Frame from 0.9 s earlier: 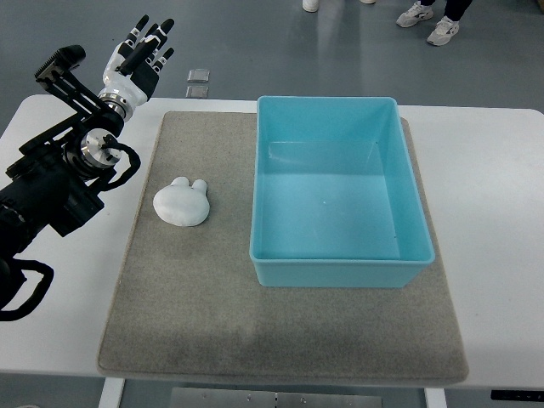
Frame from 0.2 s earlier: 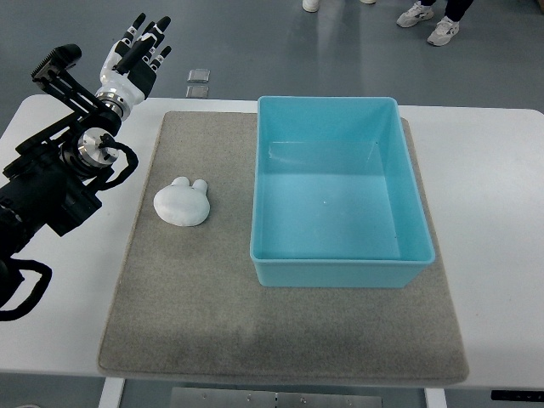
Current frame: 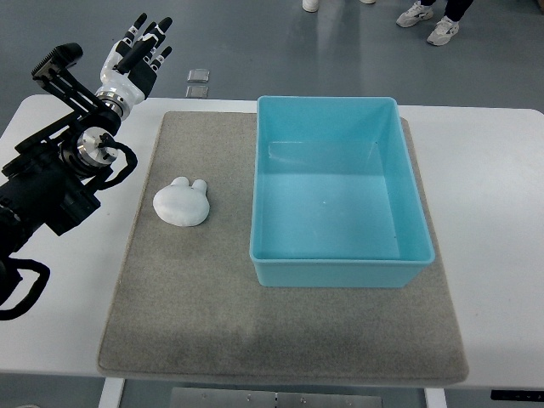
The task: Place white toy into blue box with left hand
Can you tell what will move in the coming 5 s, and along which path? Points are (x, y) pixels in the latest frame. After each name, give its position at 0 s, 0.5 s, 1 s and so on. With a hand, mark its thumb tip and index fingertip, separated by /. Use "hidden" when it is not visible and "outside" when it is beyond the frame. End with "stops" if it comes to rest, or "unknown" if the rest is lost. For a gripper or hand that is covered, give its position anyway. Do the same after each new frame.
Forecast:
white plush bunny toy: (182, 203) (182, 203) (182, 203) (182, 203) (182, 203) (182, 203) (182, 203) (178, 205) (174, 207) (174, 195) (192, 156)
black and white robot hand: (169, 20)/(144, 14) (179, 34)/(154, 14) (205, 71)/(192, 28) (214, 115)/(218, 56) (185, 168)/(216, 107) (170, 202)/(217, 150) (161, 215)/(211, 167) (164, 217)/(204, 179) (169, 219)/(197, 190) (175, 203)/(195, 181) (196, 162)/(212, 141)

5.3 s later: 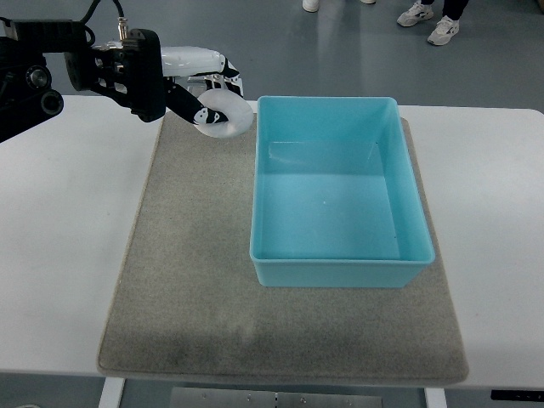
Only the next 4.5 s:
white plush bunny toy: (223, 112) (269, 133) (296, 166) (293, 215) (285, 237) stops
black and white robot hand: (226, 119)/(241, 96) (272, 140)/(289, 117) (296, 160)/(320, 132) (289, 179)/(328, 138) (267, 125)/(294, 69) (219, 34)/(222, 11) (157, 0)/(131, 0) (147, 0)/(125, 0) (142, 3)/(127, 0) (140, 7)/(127, 0)

